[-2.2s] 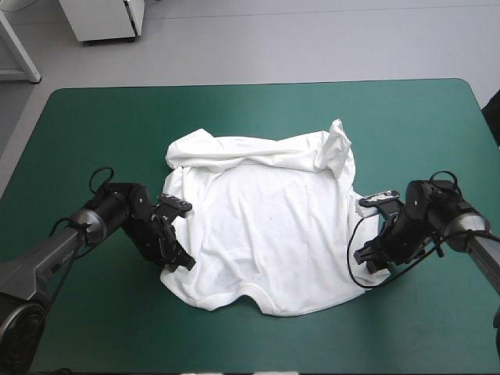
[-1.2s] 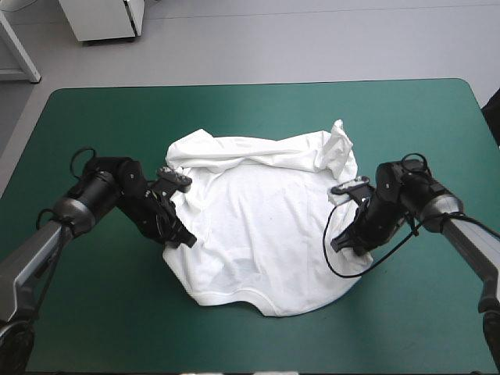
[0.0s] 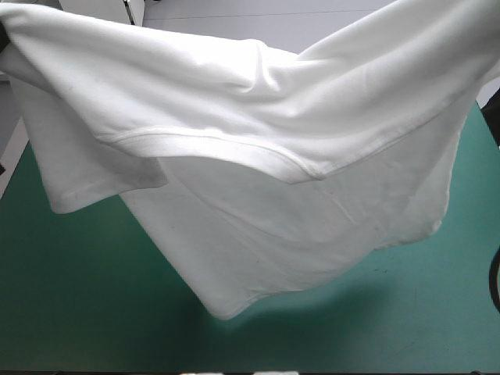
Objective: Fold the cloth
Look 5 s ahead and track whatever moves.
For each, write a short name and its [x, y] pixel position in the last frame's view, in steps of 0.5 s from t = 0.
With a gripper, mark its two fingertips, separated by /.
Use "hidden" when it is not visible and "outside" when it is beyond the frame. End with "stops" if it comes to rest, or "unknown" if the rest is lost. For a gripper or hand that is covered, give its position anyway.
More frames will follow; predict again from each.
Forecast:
white t-shirt: [248, 141] [247, 184] [262, 197] [265, 205] [267, 215] [268, 220] stops
left gripper: [3, 27]/[5, 41] [11, 27]/[13, 41] [164, 24]/[165, 30] [185, 63]/[191, 66] [201, 101]/[212, 103] [196, 133]/[211, 133] [157, 205]/[171, 205] [134, 274]/[145, 274] [139, 271]/[149, 275] [145, 273]/[153, 278] [145, 277]/[148, 278]
right gripper: outside outside [399, 61]/[401, 55] [381, 91]/[387, 88] [368, 123]/[378, 122] [370, 152]/[382, 152] [378, 196]/[390, 195] [374, 232]/[386, 230] [371, 235]/[384, 233] [373, 235]/[386, 234] [382, 246]/[395, 244]

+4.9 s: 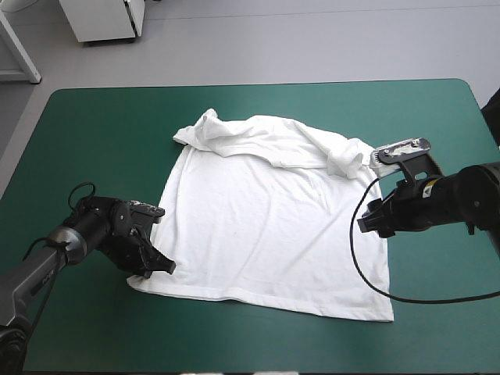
white t-shirt: [268, 220] [268, 220] [268, 220] [267, 218] [266, 215] [264, 214] [258, 195] [251, 163] [250, 158] [255, 151] [271, 95]
left gripper: [145, 277]/[148, 278] [145, 277]/[148, 278] [142, 279]/[145, 280] [140, 261]/[144, 262] [130, 241]/[134, 242] [129, 239]/[133, 241] [127, 199]/[130, 202] [86, 97]/[88, 104] [5, 17]/[9, 28] outside outside
right gripper: [380, 237]/[393, 235] [387, 273]/[399, 270] [384, 305]/[400, 303] [381, 316]/[397, 313] [373, 309]/[384, 305] [364, 305]/[368, 303] [364, 238]/[367, 235] [373, 141]/[375, 136] outside outside outside

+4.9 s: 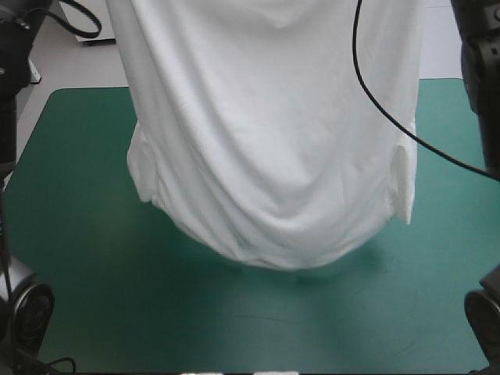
white t-shirt: [271, 117] [270, 42] [275, 46] [276, 91] [279, 116] [276, 136] [279, 185] [280, 209] [280, 216] stops
left gripper: outside outside outside [165, 48]/[166, 52] [182, 109]/[185, 111] [172, 168]/[176, 170] [157, 254]/[160, 255] [146, 310]/[150, 312] [139, 323]/[154, 320] [142, 229]/[158, 226] [151, 189]/[164, 189]
right gripper: outside outside outside [378, 60]/[382, 57] [370, 128]/[374, 127] [377, 162]/[381, 160] [401, 259]/[405, 257] [409, 310]/[413, 308] [411, 327]/[423, 325] [410, 249]/[424, 248] [399, 208]/[413, 207]

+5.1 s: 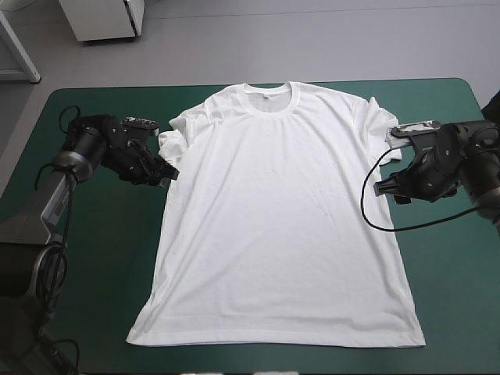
white t-shirt: [280, 217] [280, 217] [280, 217] [280, 217] [280, 217] [278, 207] [276, 191] [274, 175] [271, 132] [270, 84] [274, 87]
left gripper: [153, 185]/[166, 186] [169, 186]/[180, 190] [171, 189]/[177, 193] [170, 190]/[174, 192] [174, 190]/[177, 192] [164, 171]/[167, 173] [147, 139]/[149, 143] [129, 108]/[130, 113] [120, 54]/[121, 60] [128, 13]/[128, 18] [149, 43]/[150, 48]
right gripper: [397, 203]/[411, 202] [386, 185]/[399, 184] [381, 180]/[395, 178] [376, 181]/[388, 177] [369, 185]/[378, 181] [378, 170]/[385, 166] [397, 145]/[402, 142] [415, 119]/[419, 117] [416, 60]/[419, 56] [403, 16]/[406, 11] [388, 43]/[392, 40]

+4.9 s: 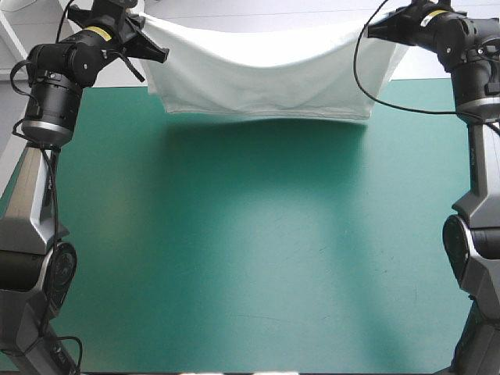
white t-shirt: [273, 70] [277, 136] [273, 150] [273, 179] [274, 186] [274, 191] stops
left gripper: [143, 18]/[144, 23] [166, 115]/[168, 119] [157, 166]/[161, 168] [152, 217]/[156, 218] [150, 237]/[155, 238] [125, 233]/[143, 229] [130, 202]/[145, 197] [135, 172]/[147, 165] [137, 157]/[148, 148] [137, 161]/[148, 151] [134, 163]/[145, 152]
right gripper: [391, 20]/[394, 16] [381, 109]/[385, 107] [381, 159]/[385, 157] [387, 223]/[391, 221] [385, 230]/[390, 228] [389, 221]/[407, 219] [386, 211]/[400, 208] [383, 201]/[394, 196] [381, 197]/[387, 193] [383, 198]/[387, 196] [380, 179]/[383, 178]

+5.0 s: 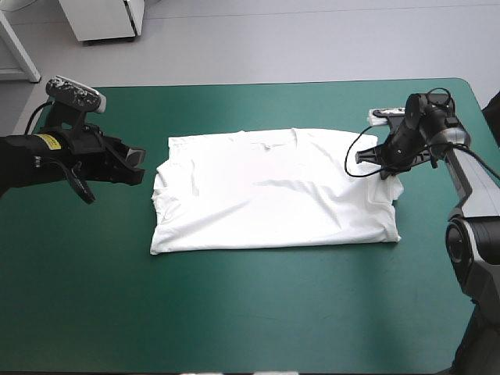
left gripper: [134, 162]/[145, 152] [134, 165]/[145, 152] [134, 168]/[146, 155] [139, 176]/[152, 164] [120, 188]/[129, 175] [137, 218]/[151, 216] [148, 231]/[161, 232] [159, 244]/[169, 248] [159, 245]/[167, 248] [159, 246]/[164, 248] [159, 247]/[162, 248]
right gripper: [382, 179]/[386, 177] [330, 189]/[334, 188] [329, 196]/[334, 194] [335, 183]/[347, 179] [369, 177]/[382, 175] [403, 224]/[418, 222] [404, 227]/[419, 225] [404, 230]/[418, 227] [391, 229]/[403, 226] [378, 229]/[388, 225] [372, 232]/[380, 228]

